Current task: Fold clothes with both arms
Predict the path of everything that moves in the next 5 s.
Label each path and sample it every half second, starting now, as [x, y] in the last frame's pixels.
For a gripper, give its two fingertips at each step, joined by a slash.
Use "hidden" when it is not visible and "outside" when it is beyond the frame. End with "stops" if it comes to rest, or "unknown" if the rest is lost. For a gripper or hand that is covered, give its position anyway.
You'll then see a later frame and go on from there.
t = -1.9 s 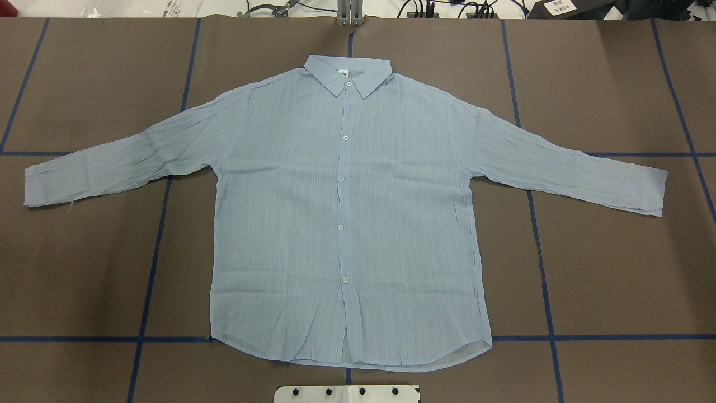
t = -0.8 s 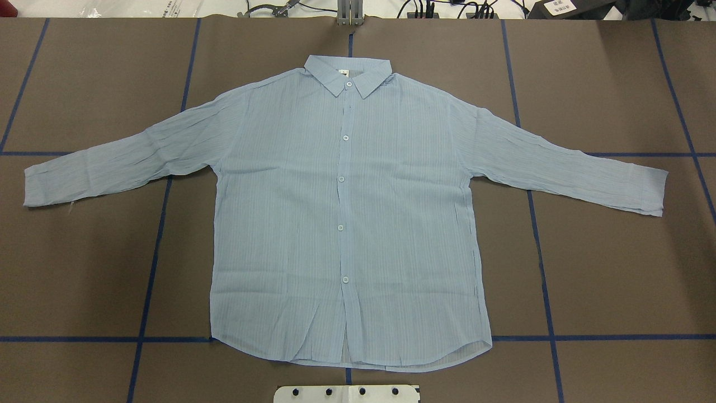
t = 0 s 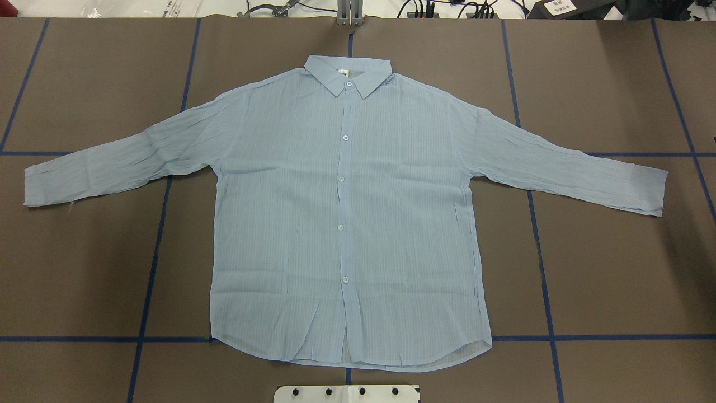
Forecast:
light blue shirt: [347, 212] [347, 212] [347, 212] [347, 212] [347, 212] [347, 212] [346, 211] [344, 211] [335, 213] [328, 213] [322, 215]
robot's right gripper: outside [675, 155]/[711, 151] [656, 176]/[688, 170] [651, 181]/[674, 176] [652, 180]/[666, 177] [658, 176]/[659, 176] [659, 161]/[659, 161] [630, 141]/[630, 141] [524, 151]/[525, 151] [412, 139]/[412, 139] [334, 108]/[334, 108]

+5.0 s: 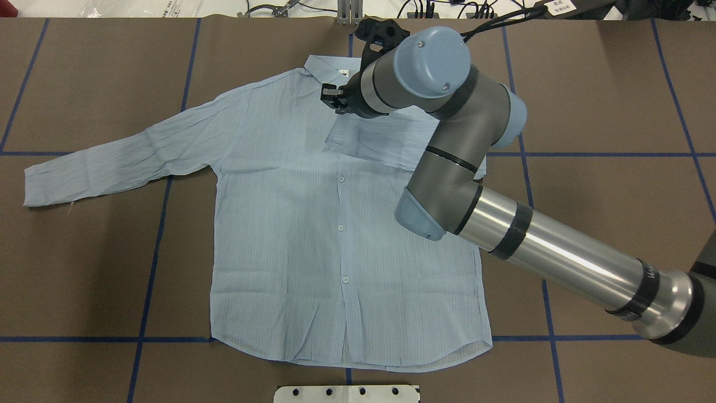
robot's left gripper: outside outside outside outside outside outside outside/[25, 147] outside/[29, 173] [2, 190]/[40, 181] [15, 192]/[40, 187] [15, 197]/[39, 192]
robot's right gripper: [338, 109]/[338, 109] [294, 113]/[294, 113] [289, 116]/[290, 116] [263, 102]/[287, 104] [249, 96]/[294, 102] [292, 95]/[339, 104] [384, 101]/[433, 106] [420, 111]/[470, 111] stops

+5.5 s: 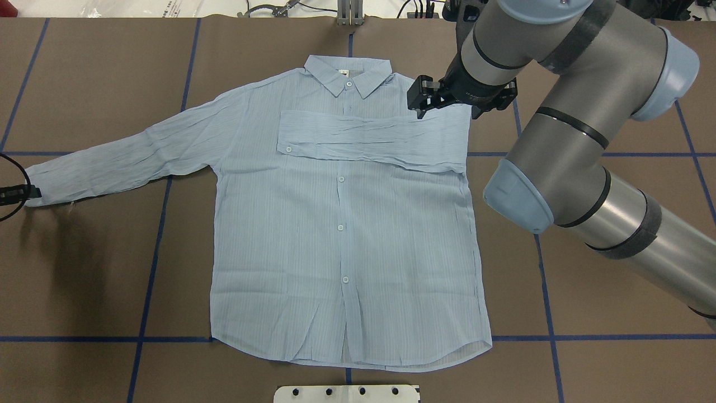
light blue shirt: [320, 216] [320, 216] [320, 216] [320, 216] [322, 216] [329, 216] [337, 216] [343, 218] [348, 219] stops
robot's left gripper: [17, 197]/[38, 193] [18, 200]/[38, 196] [21, 201]/[35, 199] [29, 199]/[30, 199] [40, 195]/[41, 195] [92, 158]/[92, 158] [181, 110]/[181, 110] [287, 106]/[287, 106] [370, 111]/[371, 111] [385, 138]/[385, 138] [398, 162]/[399, 161]
robot's right gripper: [421, 114]/[471, 114] [420, 114]/[470, 114] [420, 113]/[471, 113] [422, 114]/[472, 114] [428, 117]/[478, 117] [480, 143]/[529, 139] [539, 160]/[586, 150] [557, 172]/[604, 161] [567, 172]/[612, 164] stops

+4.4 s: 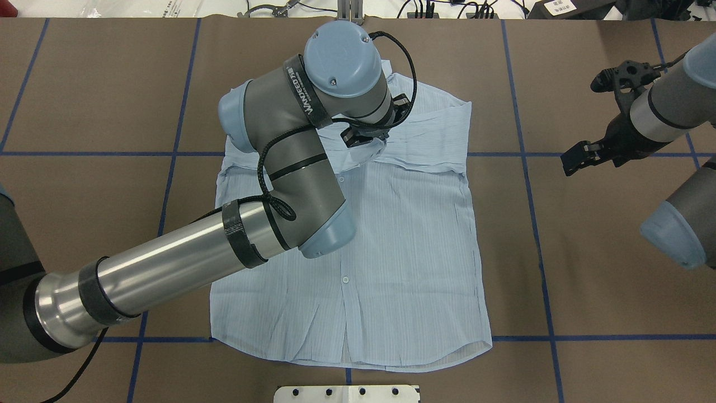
robot's left gripper: [383, 134]/[383, 134] [395, 158]/[395, 158] [411, 178]/[431, 168] [387, 188]/[425, 171] [329, 201]/[371, 189] [271, 215]/[314, 207] [258, 219]/[303, 210] [258, 222]/[304, 213] stops
robot's right gripper: [567, 171]/[612, 162] [567, 171]/[612, 162] [567, 168]/[613, 160] [567, 167]/[612, 158] [553, 169]/[598, 164] [508, 209]/[552, 209] [467, 268]/[512, 269] [456, 312]/[499, 312] [461, 318]/[502, 318] [463, 327]/[500, 327] [469, 334]/[491, 334]

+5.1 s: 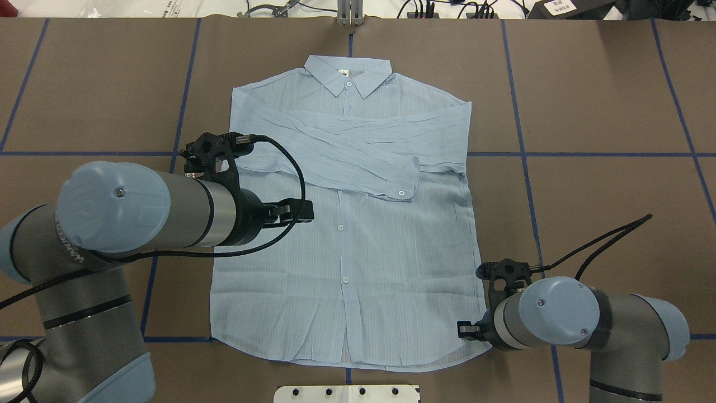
robot's left gripper: [260, 223]/[307, 215] [260, 223]/[307, 215] [249, 227]/[295, 219] [202, 260]/[247, 253] [196, 308]/[233, 302] [200, 322]/[229, 318] [204, 325]/[225, 323] [206, 328]/[224, 326] [209, 333]/[224, 331] [217, 332]/[218, 332] [210, 331]/[210, 331]
robot's right gripper: [470, 334]/[490, 334] [482, 335]/[483, 335] [478, 333]/[478, 333] [470, 330]/[471, 330] [464, 329]/[464, 329] [462, 328]/[462, 328] [462, 326]/[463, 326] [463, 323]/[463, 323] [463, 321]/[463, 321] [463, 319]/[463, 319] [471, 300]/[472, 300]

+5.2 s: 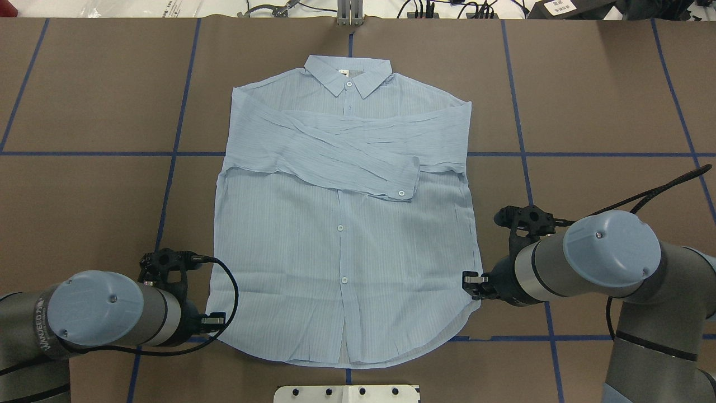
light blue shirt: [346, 215] [346, 210] [347, 205] [347, 198] [347, 187] [348, 175] [347, 153] [349, 139] [351, 127] stops
robot's left gripper: [208, 326]/[208, 326] [207, 312]/[207, 312] [203, 299]/[203, 299] [198, 293]/[198, 293] [202, 281]/[202, 281] [208, 227]/[208, 227] [214, 160]/[214, 160] [207, 99]/[207, 99] [221, 73]/[221, 73] [214, 65]/[214, 65] [227, 60]/[228, 59]
robot's right gripper: [474, 294]/[475, 294] [480, 280]/[481, 281] [487, 268]/[487, 268] [493, 259]/[493, 259] [496, 247]/[497, 247] [484, 212]/[484, 212] [477, 144]/[477, 144] [492, 70]/[493, 70] [480, 50]/[480, 50] [462, 56]/[462, 57] [464, 61]/[464, 61]

